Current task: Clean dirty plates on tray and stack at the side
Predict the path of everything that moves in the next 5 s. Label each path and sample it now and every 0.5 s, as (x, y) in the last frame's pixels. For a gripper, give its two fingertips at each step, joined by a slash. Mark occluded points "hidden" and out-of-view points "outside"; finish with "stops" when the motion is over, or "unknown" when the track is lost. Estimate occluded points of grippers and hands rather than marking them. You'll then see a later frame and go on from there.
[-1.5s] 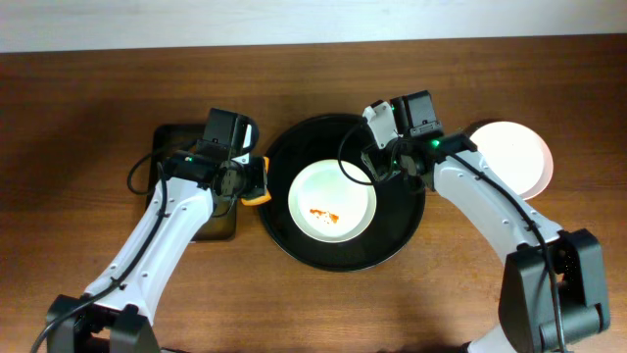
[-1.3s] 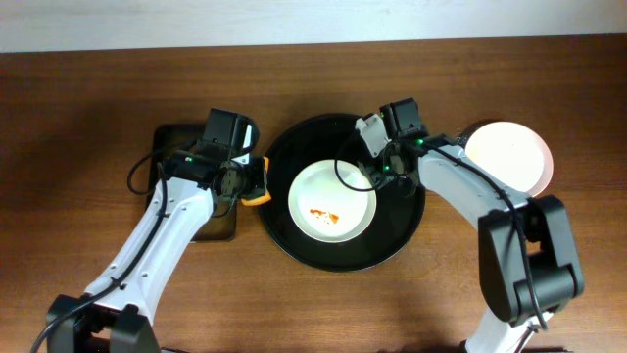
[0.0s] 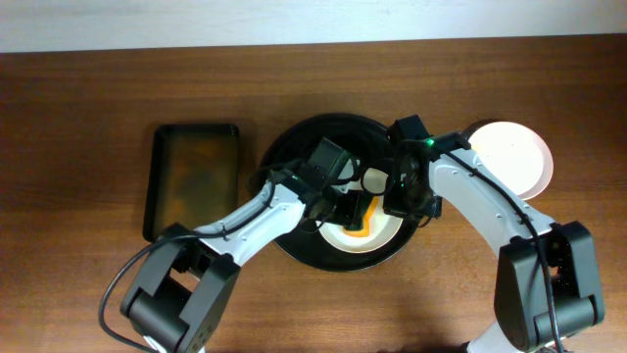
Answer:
white plate: (360, 211) (359, 210) (358, 209) (357, 212) (355, 212) (347, 200) stops
orange and green sponge: (360, 214) (346, 188) (333, 166) (335, 186) (321, 191) (317, 207) (312, 221) (312, 235) (323, 253) (294, 218) (319, 239)
robot's left gripper: (358, 215)/(358, 215) (328, 191)/(328, 191) (341, 179)/(341, 179) (330, 188)/(330, 188) (310, 170)/(310, 170) (330, 236)/(330, 236) (293, 193)/(293, 193) (316, 256)/(316, 256) (318, 249)/(318, 249) (281, 214)/(281, 214) (314, 235)/(314, 235)
robot's right gripper: (401, 215)/(402, 215) (401, 217)/(401, 217) (401, 217)/(402, 217) (400, 217)/(400, 217) (400, 218)/(400, 218) (381, 207)/(381, 207) (379, 210)/(379, 210) (380, 212)/(380, 212) stops

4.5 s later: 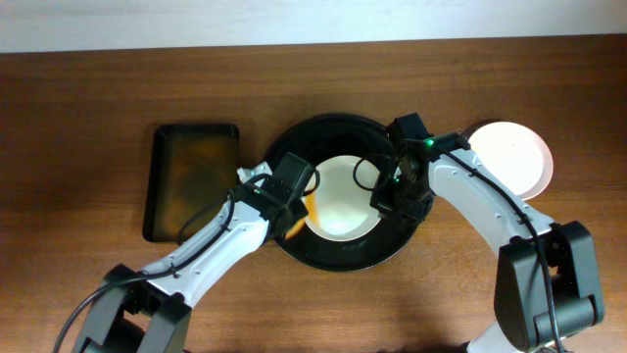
white plate: (343, 198) (345, 196) (347, 202) (338, 201) (317, 196) (316, 196) (322, 198) (360, 169) (382, 144) (434, 136) (511, 143)
orange and green sponge: (294, 218) (319, 239) (307, 205) (314, 194) (312, 193) (259, 179) (229, 188) stops
robot's left gripper: (281, 214)/(281, 214) (314, 235)/(314, 235) (283, 196)/(283, 196) (327, 196)/(327, 196) (303, 183)/(303, 183) (231, 185)/(231, 185) (224, 189)/(224, 189) stops
robot's right gripper: (381, 216)/(381, 216) (381, 216)/(381, 216) (388, 219)/(388, 219) (392, 219)/(392, 219) (393, 220)/(393, 220) (356, 190)/(374, 192) (352, 204)/(352, 204) (436, 159)/(437, 159) (433, 134)/(433, 134) (455, 149)/(455, 149) (564, 167)/(564, 167)

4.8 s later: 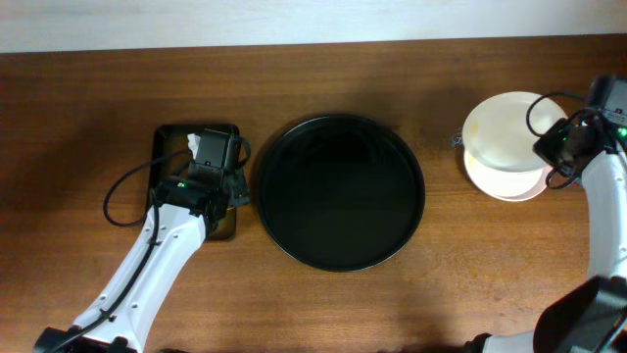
white plate: (513, 131) (508, 161) stops
orange and green sponge: (228, 188) (225, 188) (212, 188) (207, 182) (204, 181) (208, 188) stops
robot's left gripper: (221, 189)/(221, 189) (219, 189)/(219, 189) (208, 190)/(208, 190) (200, 170)/(200, 170) (205, 188)/(205, 188) (189, 181)/(214, 182) (163, 210)/(215, 206) (137, 248)/(200, 249) (141, 259)/(203, 260) (146, 274)/(206, 274) (146, 274)/(206, 274)
robot's right gripper: (555, 155)/(555, 155) (537, 173)/(554, 187) (421, 167)/(445, 168) (421, 169)/(446, 170) (421, 170)/(446, 171) (421, 170)/(446, 171) (426, 169)/(477, 171) (439, 212)/(492, 209) (442, 196)/(497, 185) (427, 222)/(478, 211) (427, 222)/(478, 211)

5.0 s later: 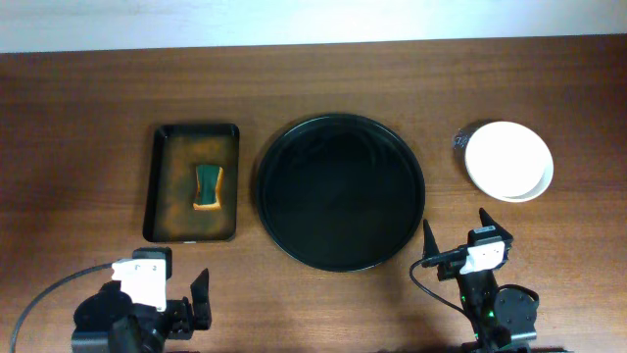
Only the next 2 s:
robot's left gripper: (146, 274)/(206, 274) (145, 216)/(203, 214) (156, 227)/(210, 225) stops

